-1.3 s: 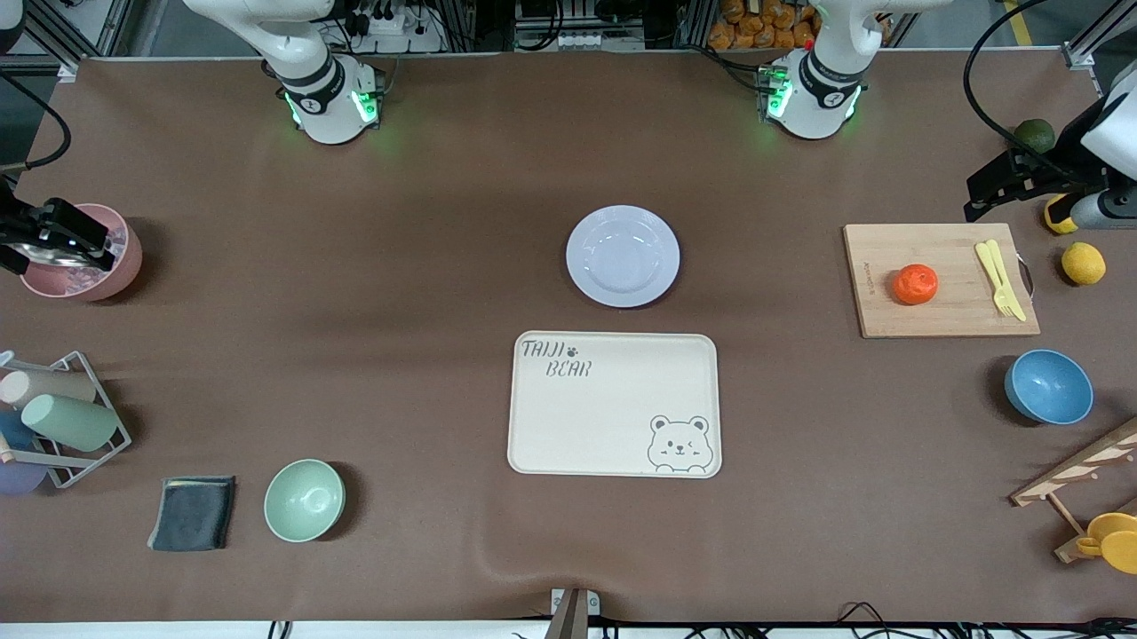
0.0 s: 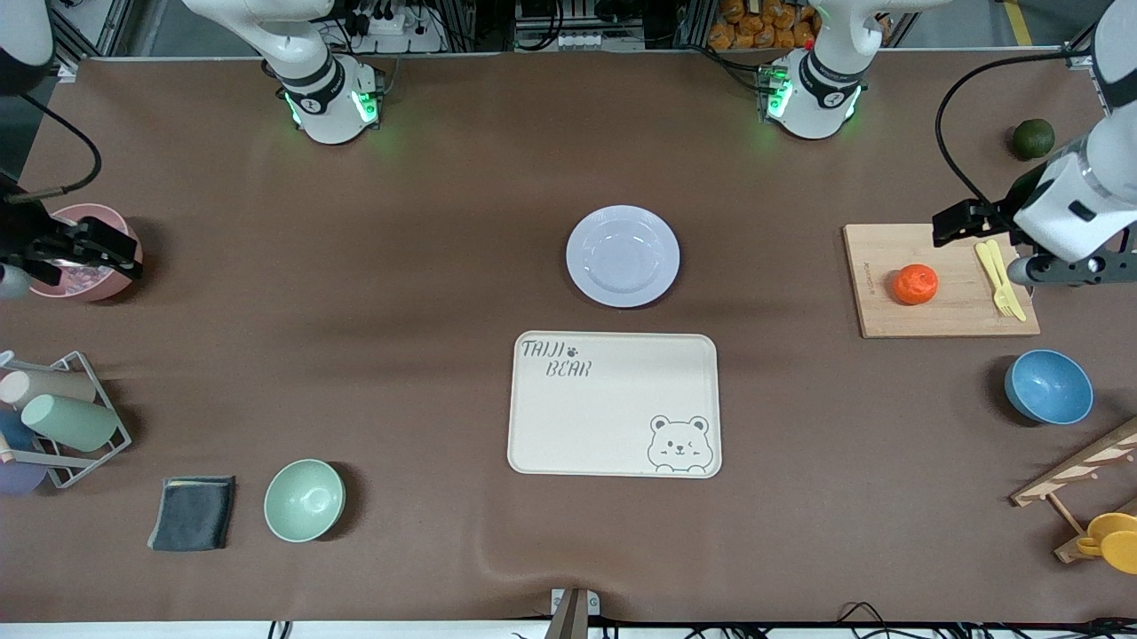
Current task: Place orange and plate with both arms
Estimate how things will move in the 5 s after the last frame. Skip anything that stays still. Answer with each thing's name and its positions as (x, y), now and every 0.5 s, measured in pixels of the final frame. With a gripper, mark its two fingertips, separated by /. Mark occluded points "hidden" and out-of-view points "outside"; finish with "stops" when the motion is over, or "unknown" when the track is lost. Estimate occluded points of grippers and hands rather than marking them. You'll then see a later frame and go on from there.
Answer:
orange fruit: (915, 284) (915, 284) (915, 284) (915, 284) (915, 284) (915, 284) (915, 284) hidden hidden hidden (696, 219)
robot's left gripper: (938, 241)/(1008, 238) (930, 259)/(992, 253) (907, 265)/(965, 260) (901, 274)/(956, 269) (900, 273)/(953, 271) (900, 278)/(952, 277) (893, 281)/(942, 284) (899, 288)/(937, 292) (889, 281)/(930, 286) (781, 248)/(821, 253) (668, 209)/(705, 211)
robot's right gripper: (63, 278)/(137, 274) (102, 281)/(174, 273) (192, 294)/(247, 286) (272, 312)/(314, 308) (301, 313)/(338, 312) (333, 320)/(361, 320) (374, 319)/(397, 317) (394, 313)/(413, 307) (410, 309)/(424, 300) (444, 293)/(457, 283) (461, 285)/(473, 275)

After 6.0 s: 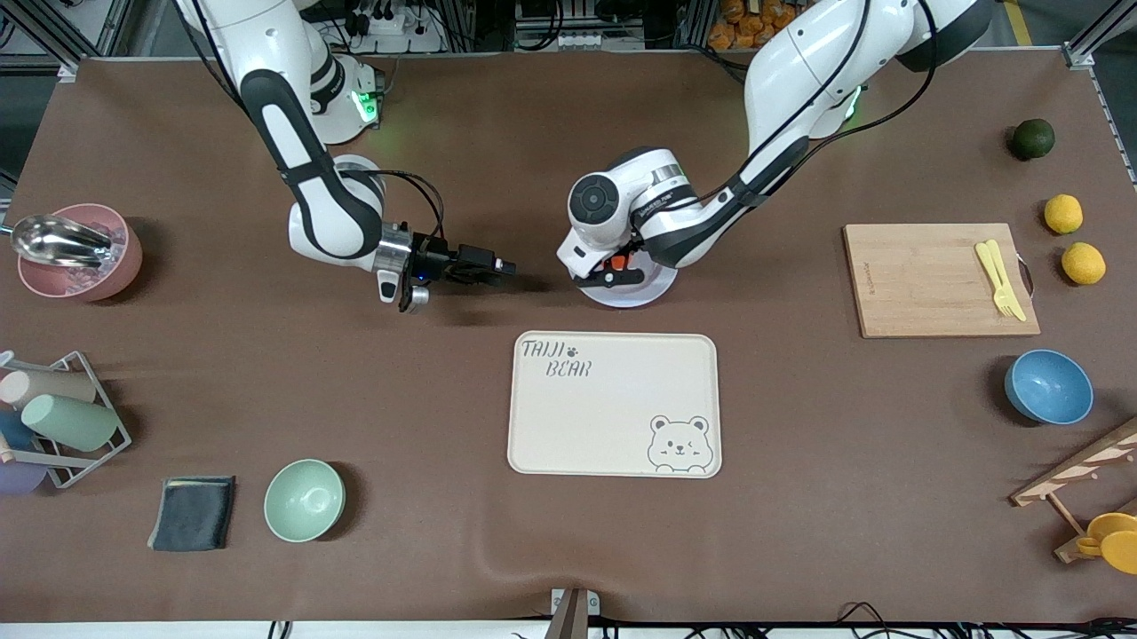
orange fruit: (615, 254) hidden hidden (611, 252) (612, 252) (615, 251) (619, 254) (635, 278) (640, 314) (638, 364) (634, 405)
white round plate: (622, 256) (622, 256) (622, 256) (622, 256) (623, 256) (626, 256) (630, 257) (635, 269) (636, 298) (633, 346) (630, 388)
robot's left gripper: (596, 251)/(629, 249) (589, 261)/(633, 255) (647, 300)/(699, 288) (744, 325)/(802, 314) (848, 296)/(913, 290) (944, 232)/(1015, 227) (944, 218)/(1018, 214) (956, 213)/(1032, 214) (956, 213)/(1033, 215) stops
robot's right gripper: (501, 280)/(514, 270) (502, 280)/(516, 269) (526, 272)/(539, 262) (546, 268)/(557, 261) (560, 266)/(571, 260) (569, 262)/(576, 259) (583, 252)/(584, 252) (588, 262)/(589, 262) (591, 277)/(591, 276) (581, 330)/(581, 330) (582, 374)/(582, 374)

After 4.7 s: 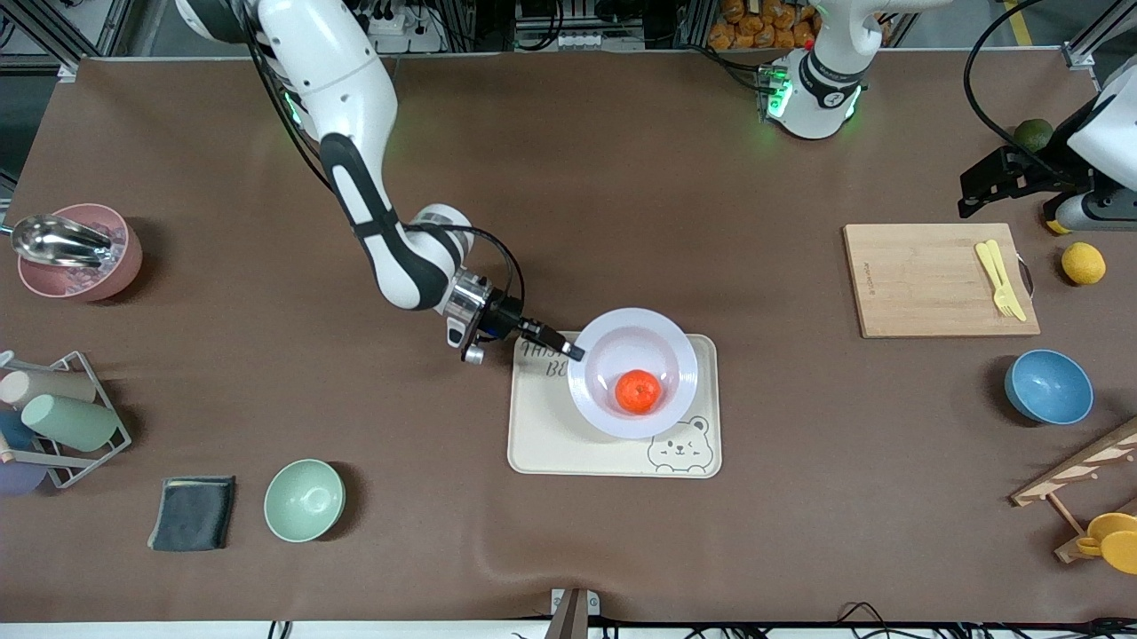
white round plate: (633, 373) (628, 396) stops
robot's right gripper: (583, 356)/(583, 356) (580, 377)/(581, 377) (578, 378)/(580, 378) (562, 381)/(567, 382) (543, 389)/(549, 390) (508, 408)/(516, 411) (454, 418)/(462, 421) (375, 419)/(393, 421) (268, 410)/(303, 408) (151, 378)/(204, 369) (32, 311)/(102, 304)

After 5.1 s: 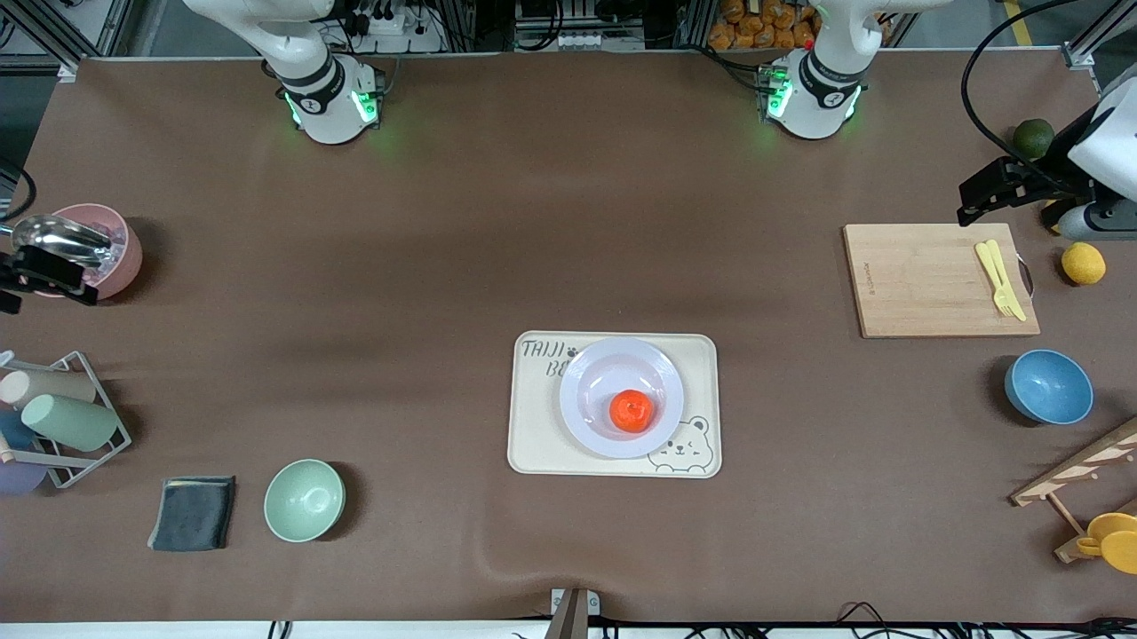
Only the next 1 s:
robot's right gripper: (24, 307)/(95, 300) (9, 298)/(83, 291) (14, 283)/(89, 276)

